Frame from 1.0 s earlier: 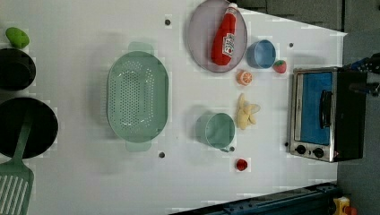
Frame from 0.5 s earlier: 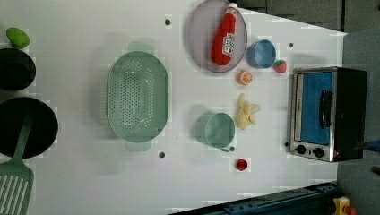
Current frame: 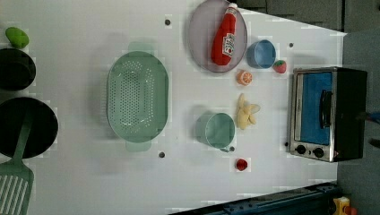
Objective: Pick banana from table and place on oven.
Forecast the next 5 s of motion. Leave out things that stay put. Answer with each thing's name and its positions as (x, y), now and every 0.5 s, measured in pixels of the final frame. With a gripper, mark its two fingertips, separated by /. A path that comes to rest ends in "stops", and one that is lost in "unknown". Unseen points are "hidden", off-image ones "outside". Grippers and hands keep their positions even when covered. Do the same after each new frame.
peeled yellow toy banana: (246, 112) (246, 112) (246, 112) (246, 112) (245, 112) (248, 107) (267, 99) (300, 99) (334, 101) (363, 103) (373, 105)
black robot gripper: (356, 117)/(369, 141) (314, 116)/(327, 137) (271, 114)/(286, 133) (237, 114)/(253, 130) (232, 113)/(245, 128) (237, 115)/(244, 121) (256, 106)/(264, 113) (289, 106)/(298, 114) (324, 107)/(332, 116) (354, 109)/(363, 118) (365, 113)/(374, 120)

